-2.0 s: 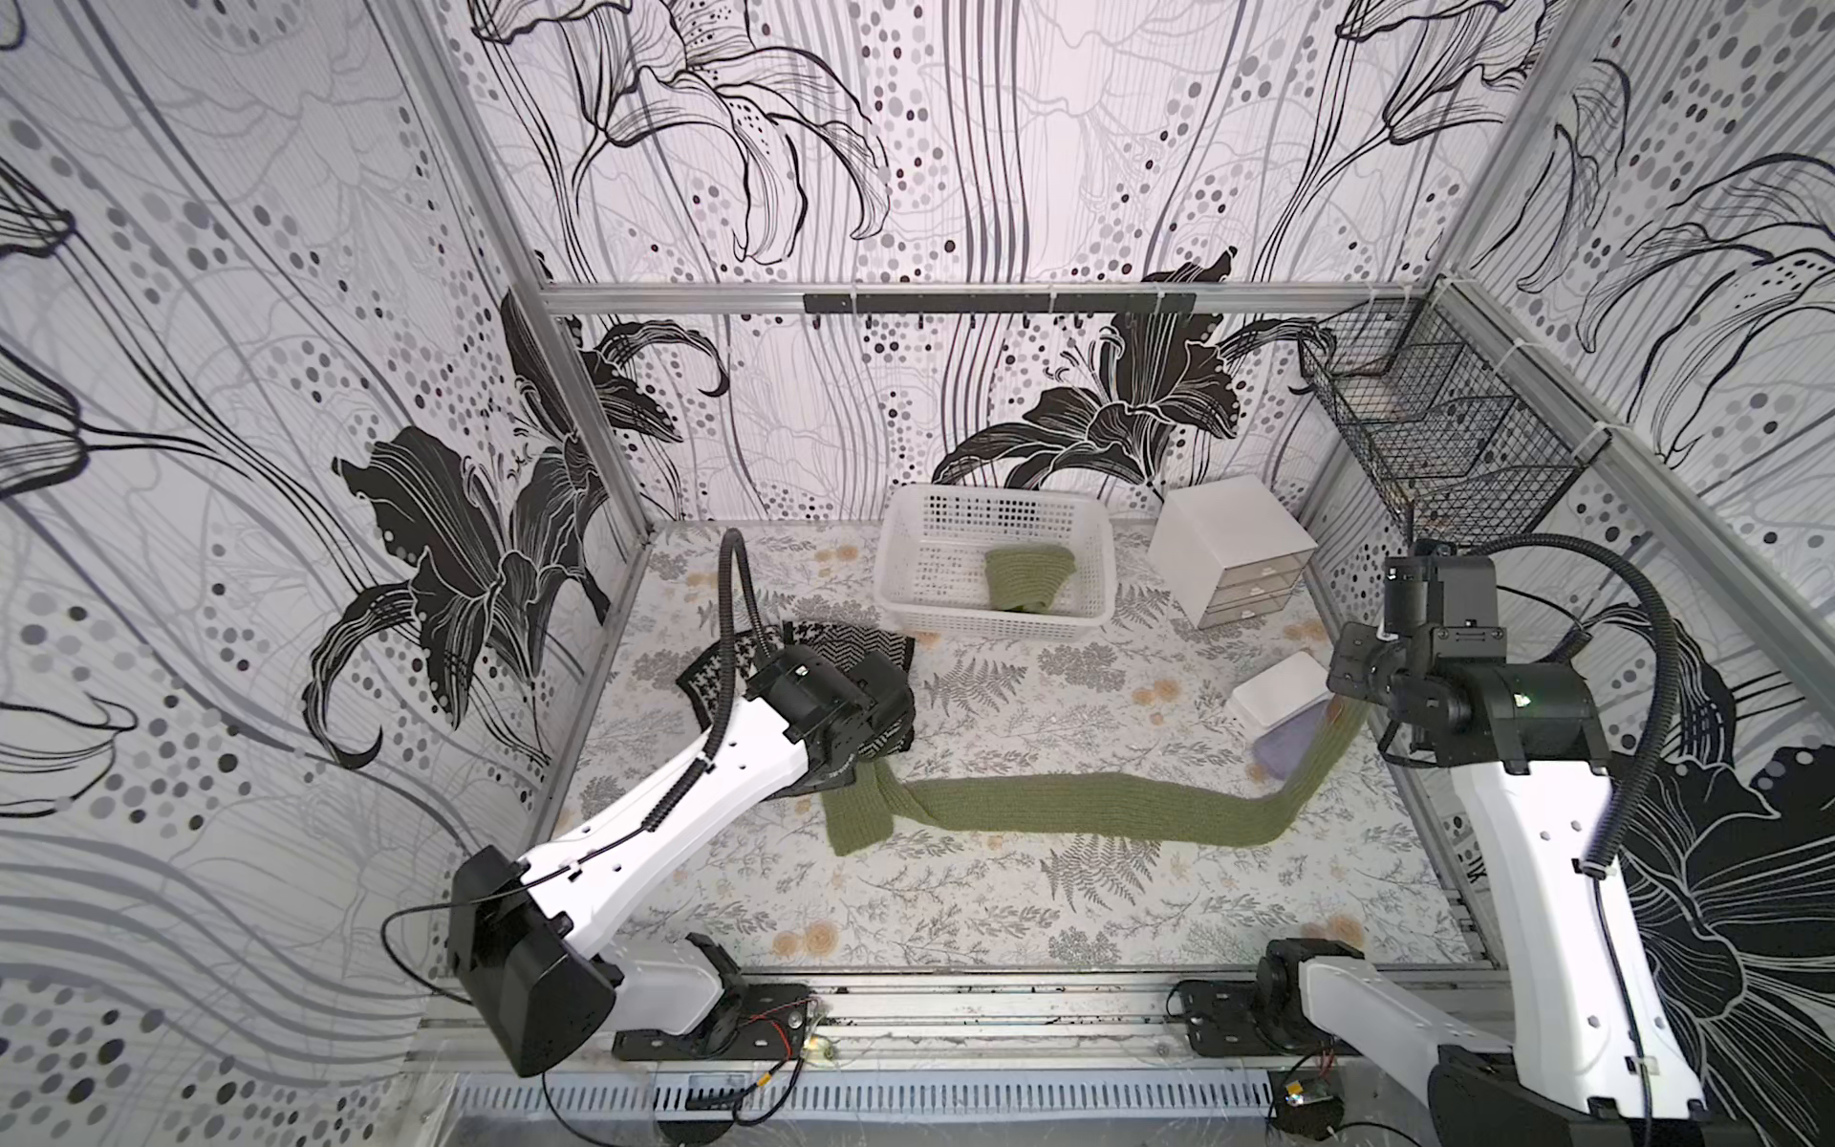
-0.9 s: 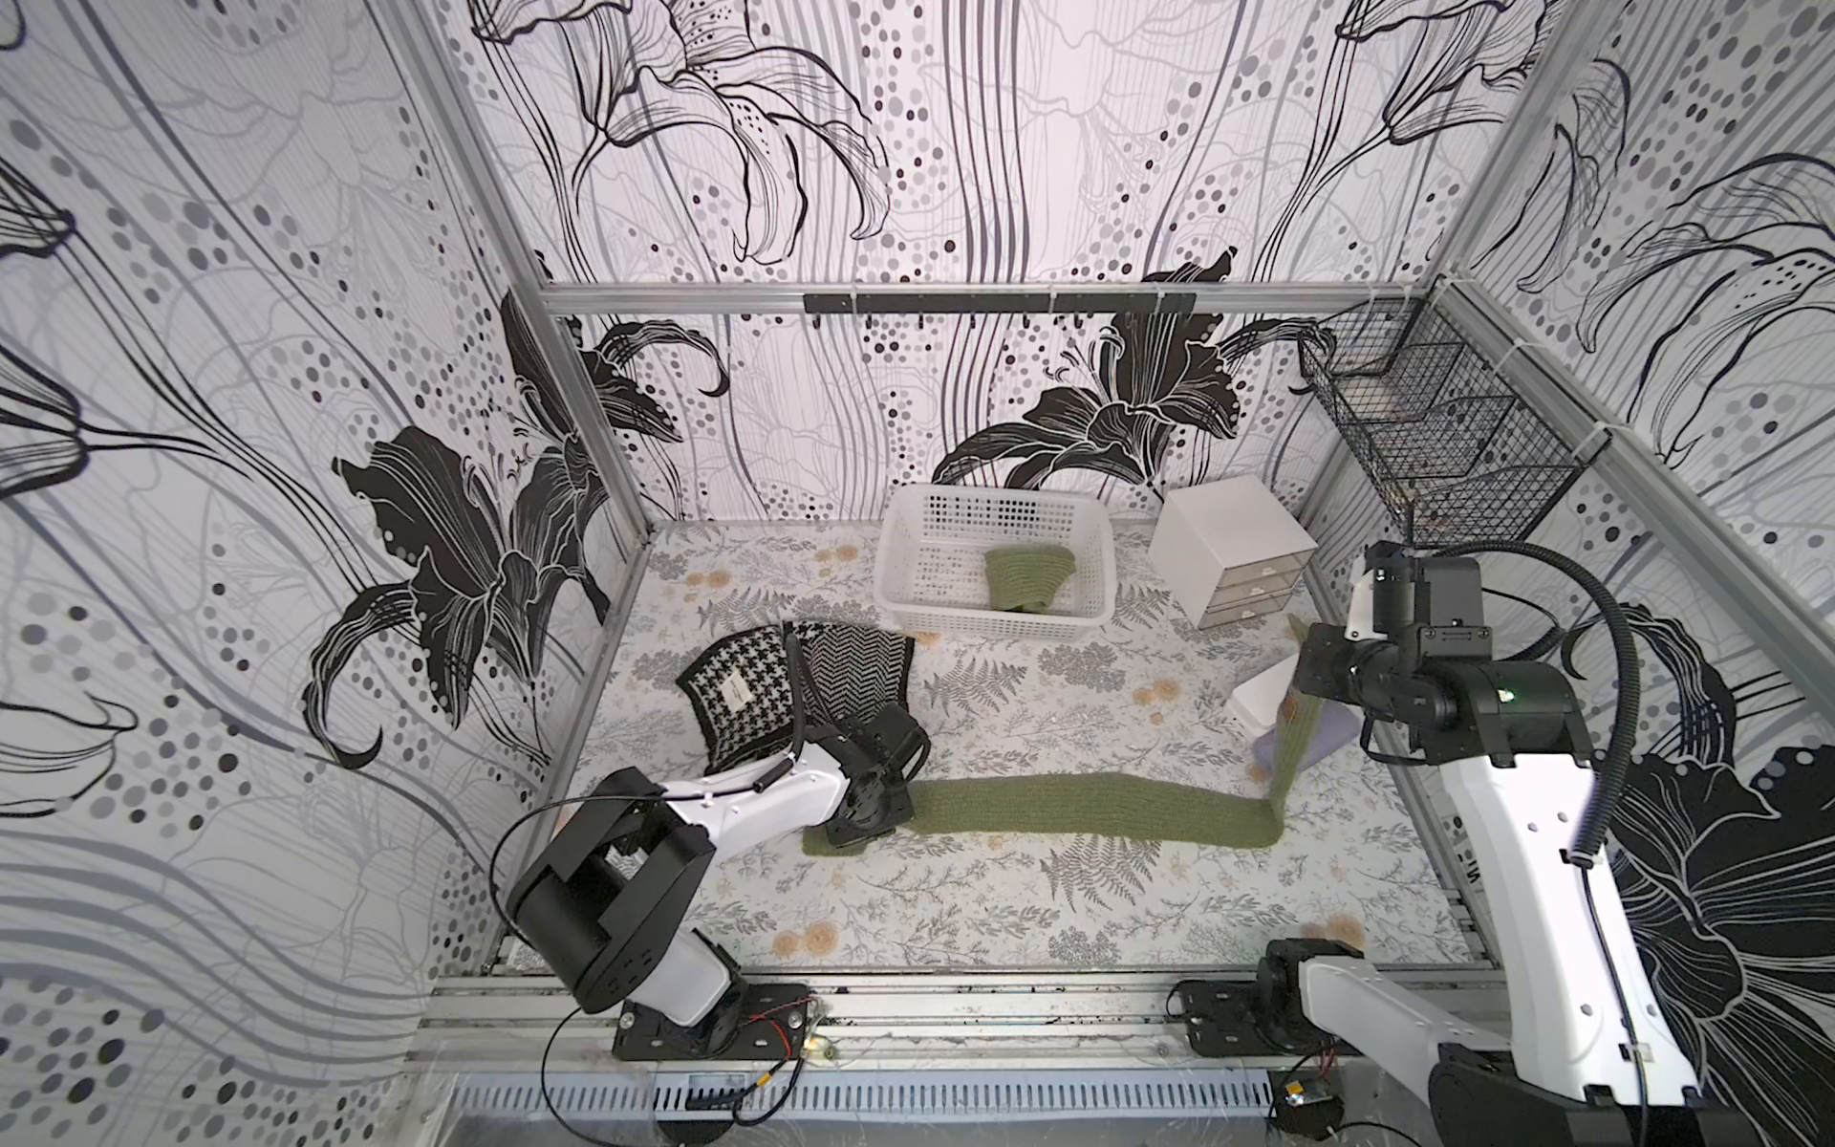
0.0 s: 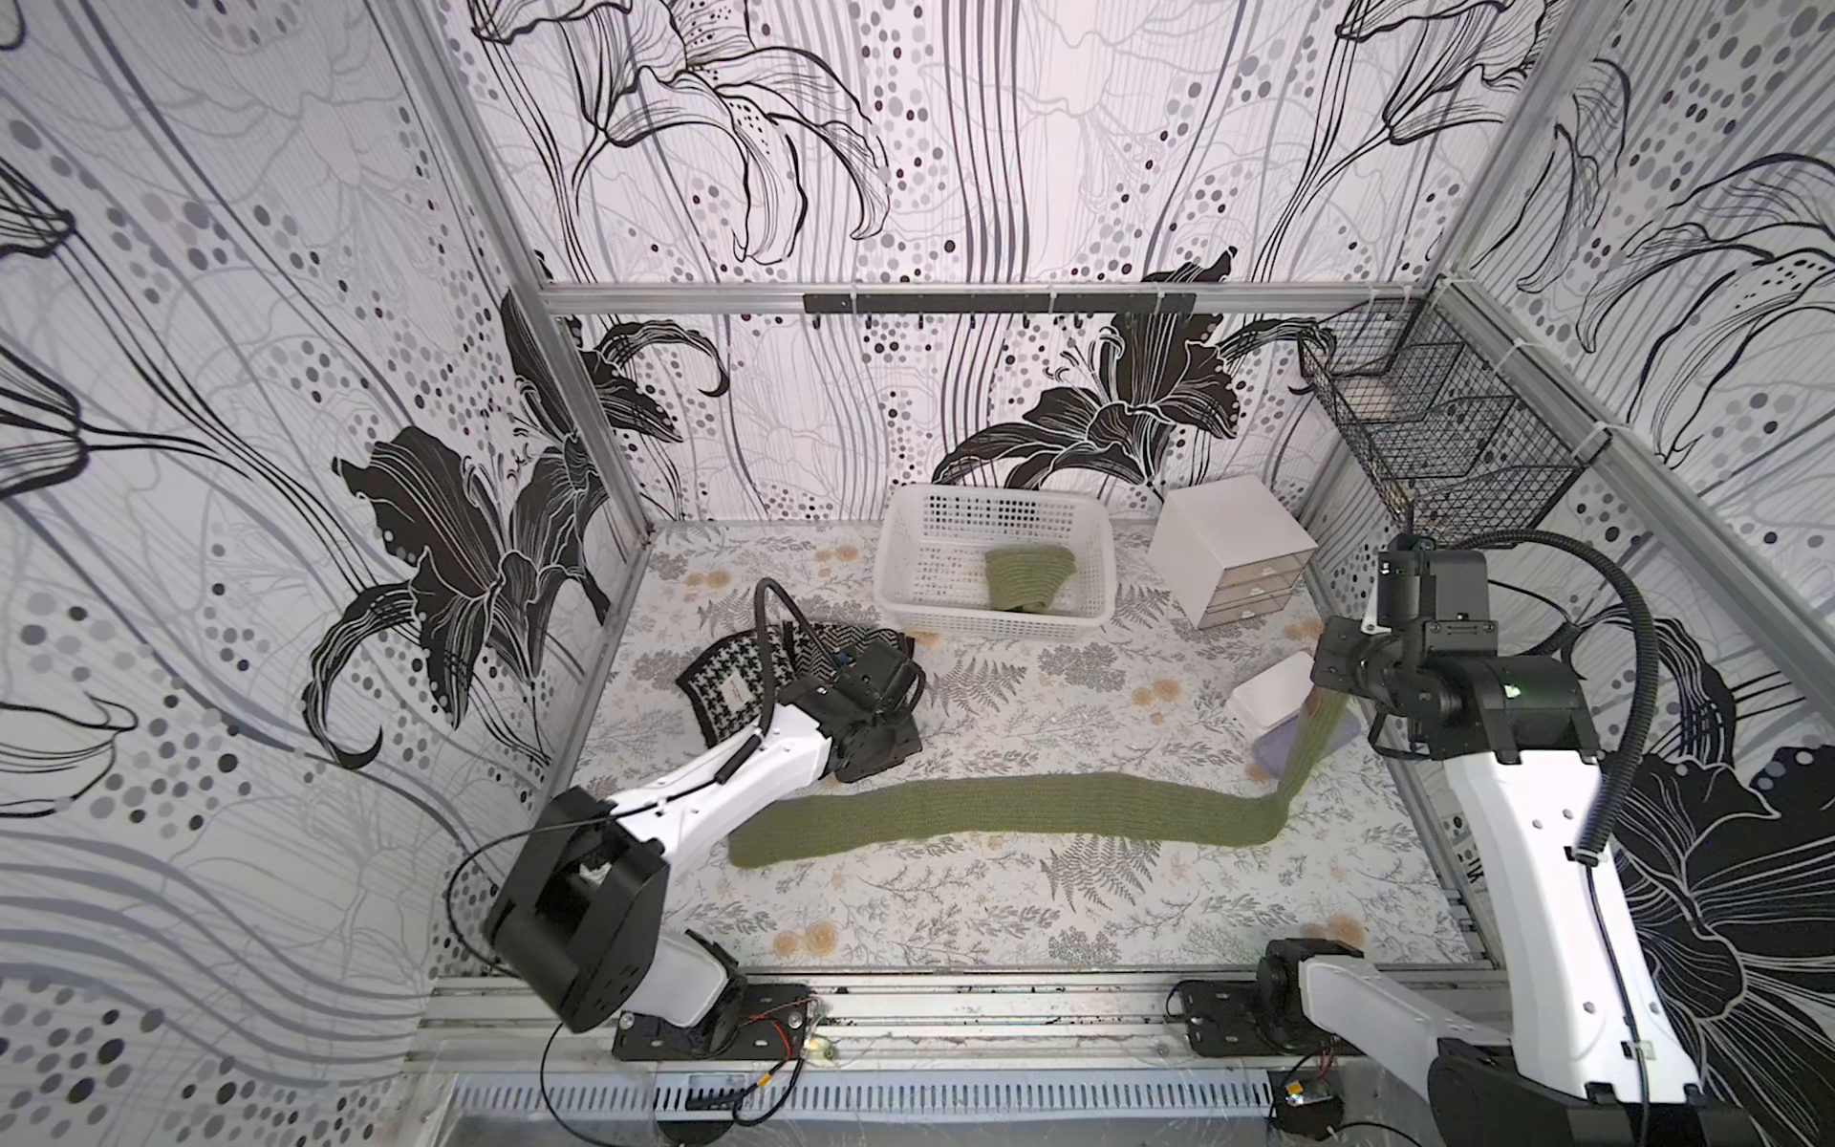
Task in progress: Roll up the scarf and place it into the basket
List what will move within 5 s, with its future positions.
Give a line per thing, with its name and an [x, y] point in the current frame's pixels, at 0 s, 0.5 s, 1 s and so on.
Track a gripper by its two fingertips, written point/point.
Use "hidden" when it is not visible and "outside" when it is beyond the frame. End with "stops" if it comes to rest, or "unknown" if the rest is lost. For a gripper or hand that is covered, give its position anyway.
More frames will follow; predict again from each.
long olive green scarf: [1044, 803] [1104, 797] [1112, 826] [1032, 829] [960, 829] stops
robot's left gripper: [891, 748]/[891, 748] [1017, 784]/[1018, 784] [957, 690]/[958, 690] [732, 695]/[796, 656] [756, 752]/[815, 711] [805, 802]/[861, 767] [799, 826]/[831, 805] [818, 821]/[819, 821] [813, 773]/[816, 771] [839, 799]/[840, 799] [821, 770]/[822, 770]
robot's right gripper: [1351, 649]/[1352, 650] [1582, 608]/[1583, 608] [1313, 639]/[1313, 639] [956, 791]/[956, 791] [826, 816]/[859, 800] [1042, 810]/[1081, 806] [1104, 825]/[1145, 827] [1113, 834]/[1153, 838] [1112, 844]/[1148, 848] [1174, 815]/[1217, 823] [1177, 774]/[1224, 781]

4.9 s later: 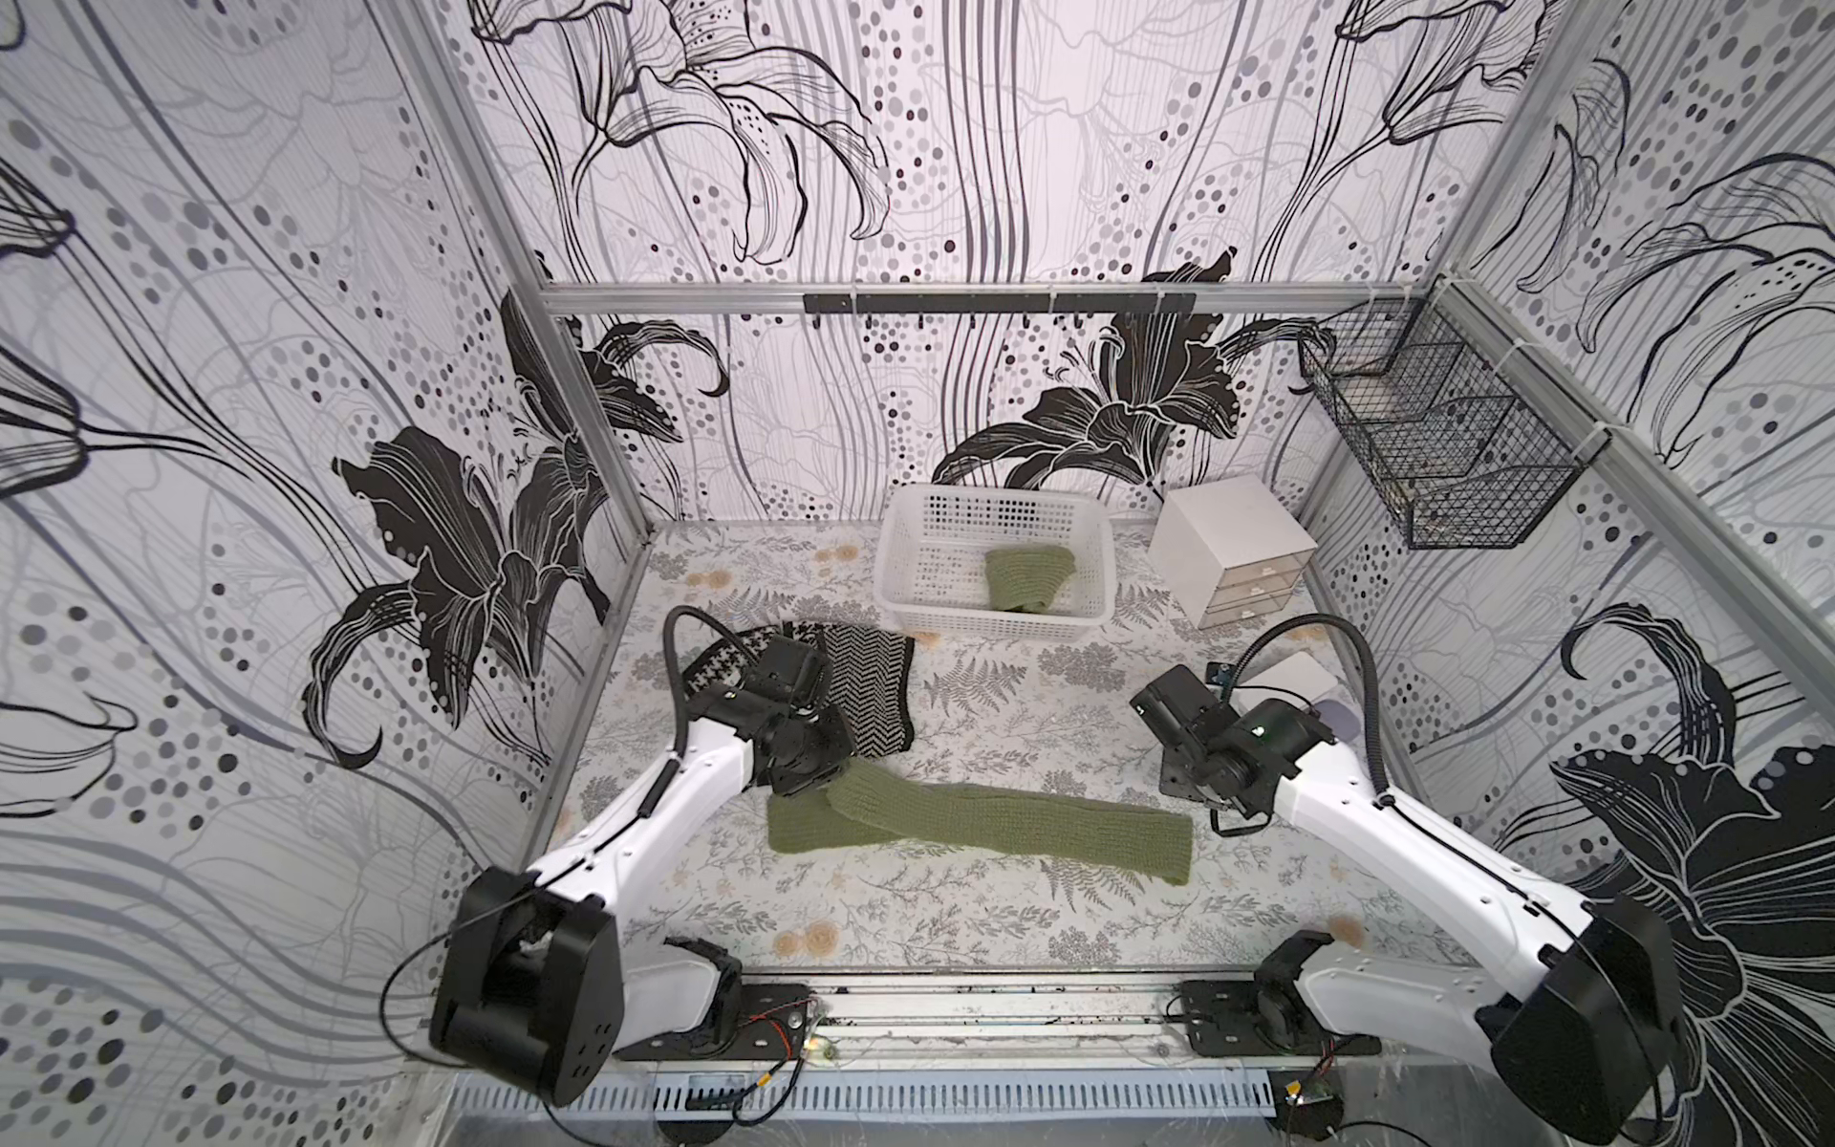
long olive green scarf: [972, 817] [932, 814] [930, 812] [985, 805] [1053, 797] [1055, 793] [1072, 781] [1058, 777] [1013, 781] stops
robot's left gripper: [847, 765]/[848, 765] [776, 790]/[777, 790] [779, 784]/[780, 784] [828, 789]/[829, 789] [883, 773]/[884, 772] [880, 766]/[881, 765] [879, 762]/[913, 745] [863, 705]/[919, 674] [778, 712]/[833, 671] [877, 754]/[935, 726] [952, 772]/[952, 771]
robot's right gripper: [1181, 771]/[1227, 779] [1151, 812]/[1195, 817] [1132, 842]/[1145, 845] [1221, 788]/[1221, 788] [1223, 777]/[1272, 784] [1216, 807]/[1264, 828] [1252, 818]/[1253, 819] [1195, 759]/[1196, 759] [961, 765]/[964, 765] [1004, 773]/[1059, 770] [1071, 760]/[1127, 764]

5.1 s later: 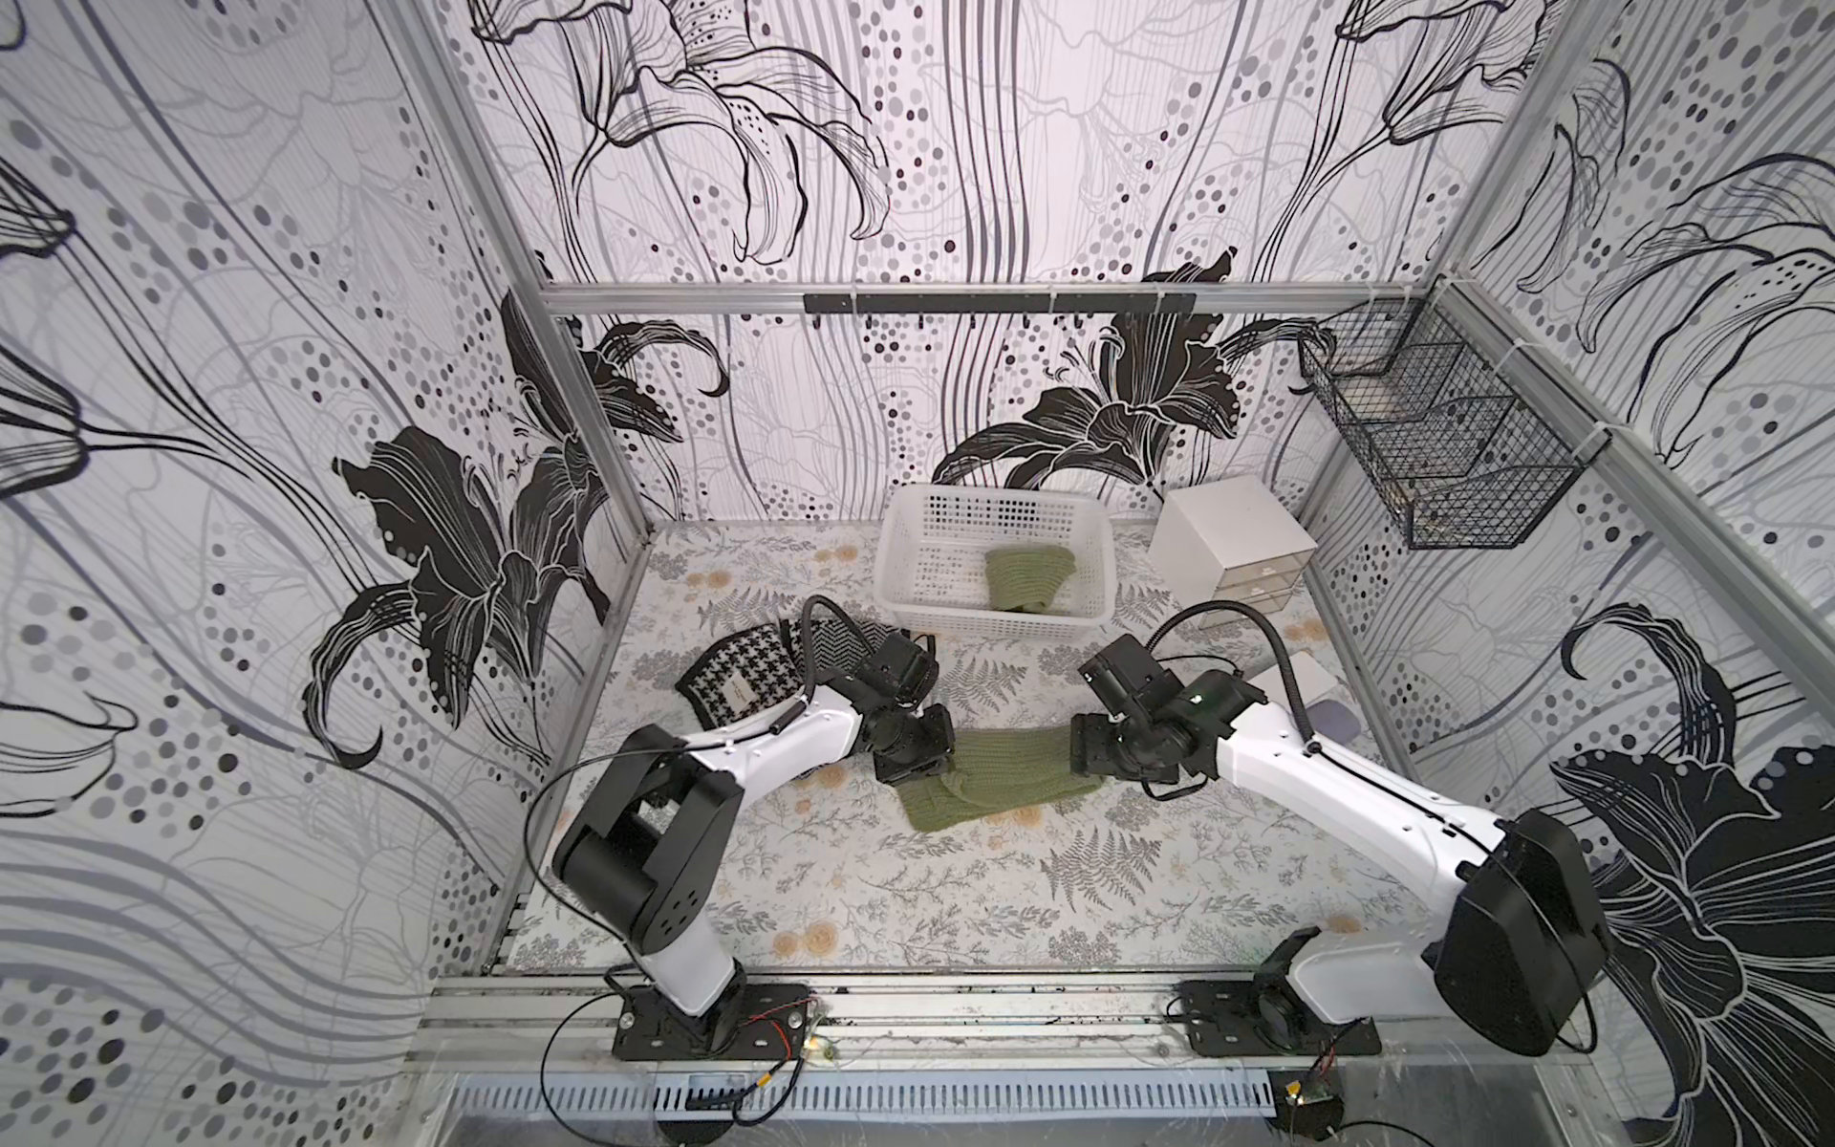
robot's left gripper: [951, 767]/[952, 766] [930, 788]/[934, 787] [902, 792]/[958, 777] [947, 842]/[948, 841] [938, 815]/[970, 809] [1021, 746]/[1022, 745] [1058, 764]/[1059, 764] [1068, 767]/[1068, 767] [1072, 762]/[1072, 761] [1008, 743]/[1009, 743] [996, 762]/[997, 762]
robot's right gripper: [1074, 756]/[1130, 761] [1064, 748]/[1066, 748] [1049, 774]/[1049, 774] [1059, 763]/[1059, 763] [1063, 748]/[1079, 751] [1089, 739]/[1115, 744] [1098, 769]/[1099, 770] [1111, 771]/[1112, 771] [1078, 767]/[1079, 767] [1071, 770]/[1071, 770] [1050, 763]/[1051, 763]

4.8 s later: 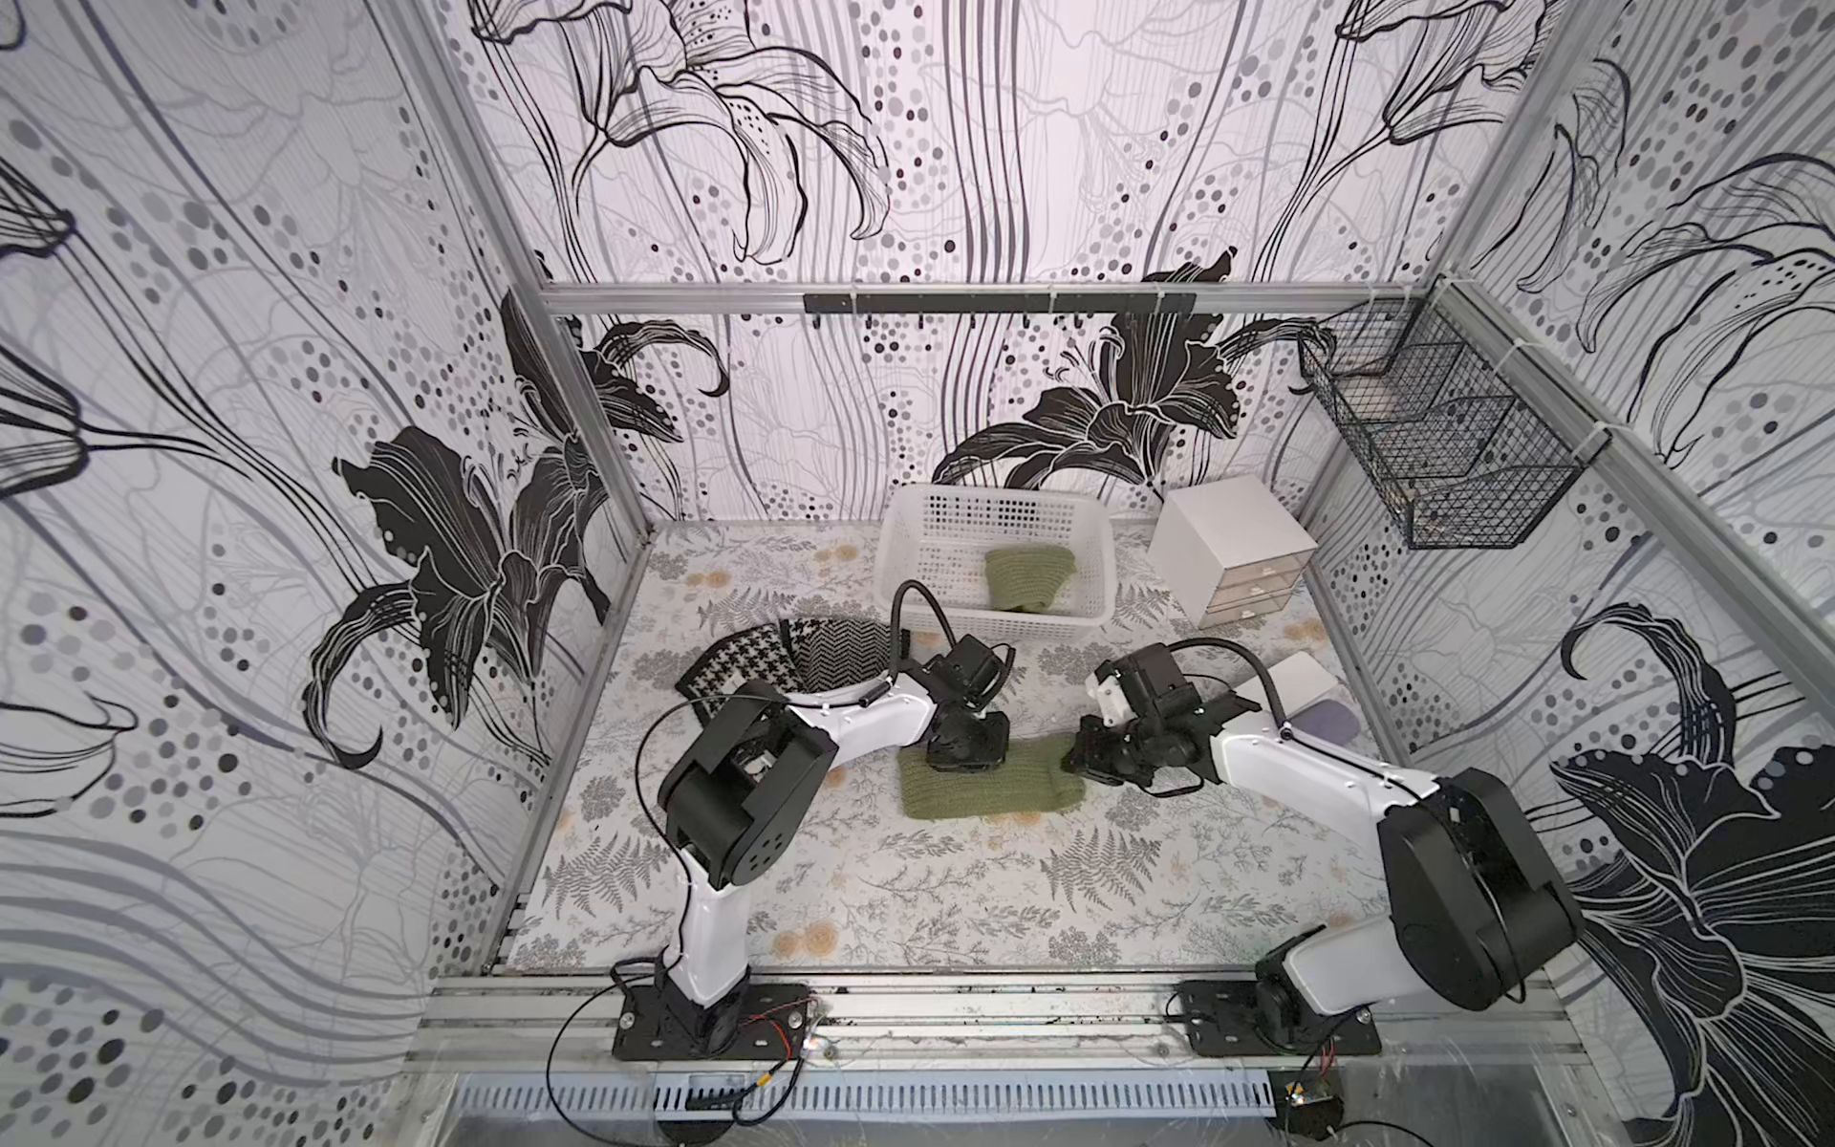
long olive green scarf: [989, 774] [981, 774] [975, 774] [975, 774] [976, 773] [972, 773] [963, 774] [990, 791] [1023, 818] [1030, 819] [1027, 803]
robot's left gripper: [993, 763]/[994, 763] [998, 763]/[999, 763] [992, 751]/[1021, 749] [1012, 752]/[1012, 751] [1007, 747]/[1008, 747] [1007, 747]/[1008, 747] [1000, 755]/[1001, 755] [999, 760]/[1002, 760] [998, 770]/[1014, 769] [1012, 835]/[1027, 834] [1009, 779]/[1022, 777]
robot's right gripper: [1064, 764]/[1065, 764] [1034, 774]/[1035, 774] [1019, 767]/[1020, 768] [1019, 767]/[1020, 768] [1034, 758]/[1059, 765] [1058, 766]/[1084, 775] [1015, 755]/[1035, 768] [1040, 773]/[1042, 774] [1081, 803]/[1084, 803] [1089, 815]/[1092, 814] [1075, 790]/[1077, 789]

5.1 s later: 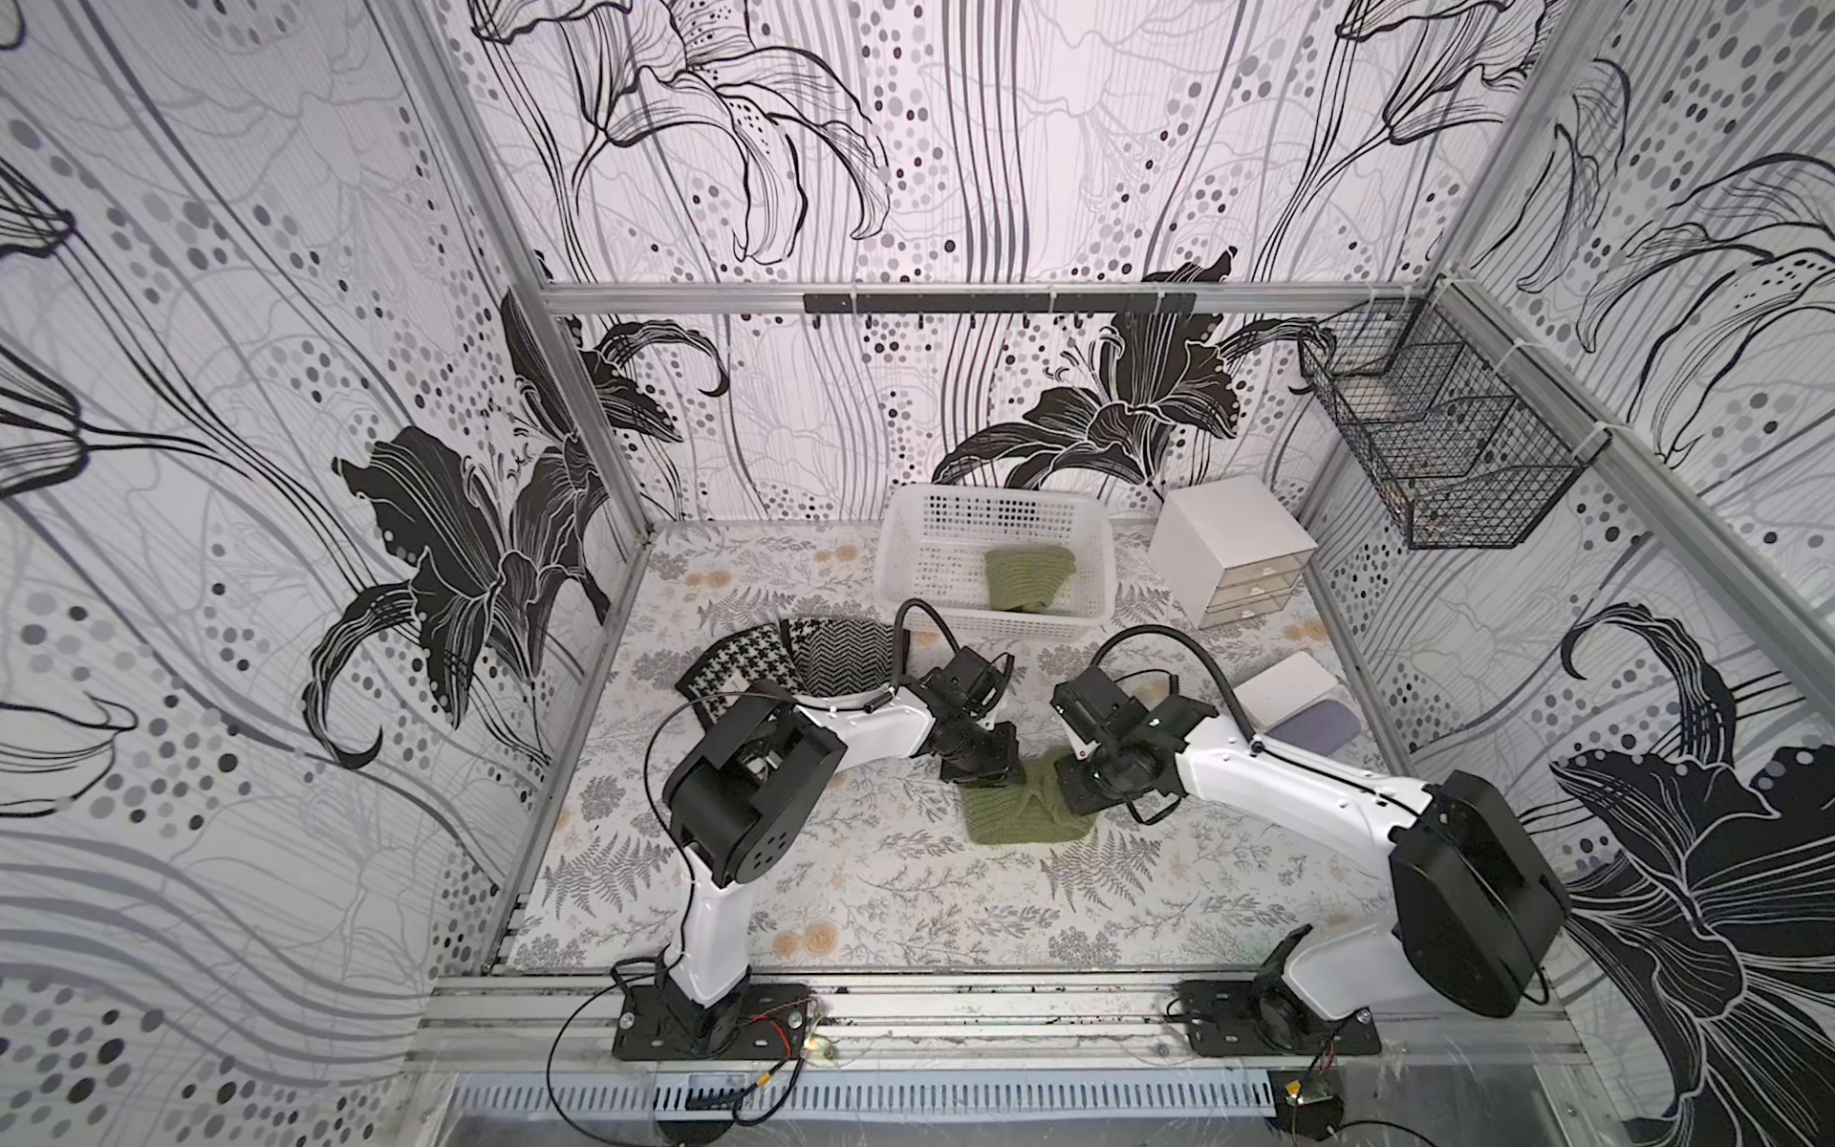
long olive green scarf: [1026, 800] [1028, 806] [1029, 812] [1029, 812] [1029, 812] [1031, 813] [1032, 819] [1022, 822] [1012, 826] [1009, 828] [1050, 839]
robot's left gripper: [1006, 778]/[1019, 776] [981, 774]/[1030, 765] [1025, 773]/[1057, 765] [1070, 770]/[1071, 769] [1046, 787]/[1079, 775] [1066, 783]/[1067, 783] [1048, 807]/[1049, 807] [1036, 820]/[1037, 820] [1031, 823]/[1032, 823] [1021, 818]/[1022, 818] [996, 802]/[1052, 788]
robot's right gripper: [1078, 791]/[1080, 790] [1084, 797]/[1087, 796] [1086, 799]/[1089, 798] [1084, 798]/[1087, 797] [1084, 797]/[1086, 796] [1084, 795]/[1086, 795] [1101, 791]/[1143, 786] [1084, 808]/[1124, 808] [1035, 817]/[1067, 825] [1027, 822]/[1029, 823] [1082, 837]/[1085, 838]

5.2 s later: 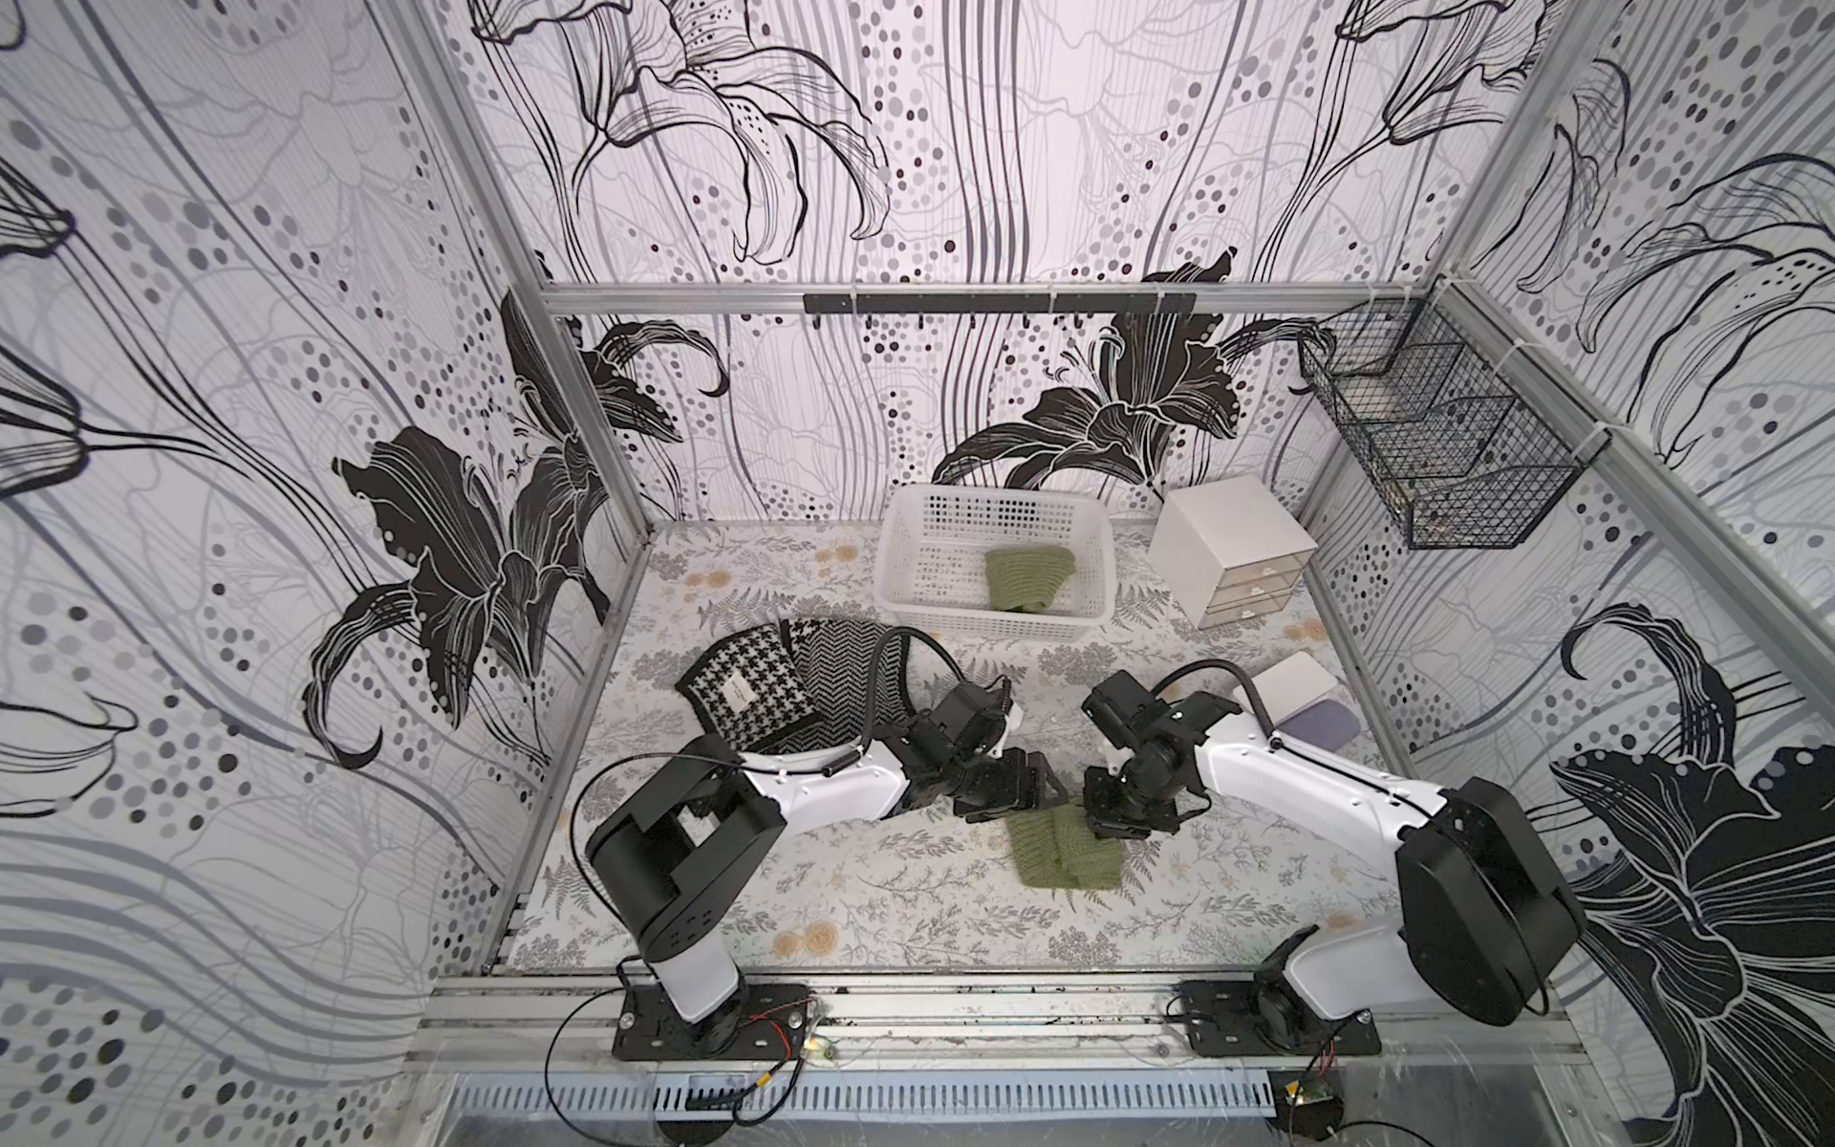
long olive green scarf: [1067, 843] [1075, 832] [1072, 812] [1041, 801] [1025, 791] [1001, 764] [967, 710] [935, 615] [932, 582] [935, 568] [938, 559]
robot's left gripper: [1022, 806]/[1065, 798] [1054, 813]/[1092, 808] [1056, 814]/[1056, 814] [1028, 809]/[1028, 809] [1025, 809]/[1025, 809] [1007, 803]/[1012, 800] [909, 746]/[959, 717] [834, 710]/[883, 674] [816, 691]/[865, 654] stops
robot's right gripper: [1098, 834]/[1101, 834] [1106, 821]/[1109, 822] [1092, 793]/[1127, 802] [1073, 800]/[1118, 812] [1021, 789]/[1059, 801] [1004, 781]/[1006, 782] [964, 703]/[967, 704] [934, 600]/[936, 602] [944, 556]/[946, 558] [956, 555]/[958, 557] [949, 521]/[972, 542]

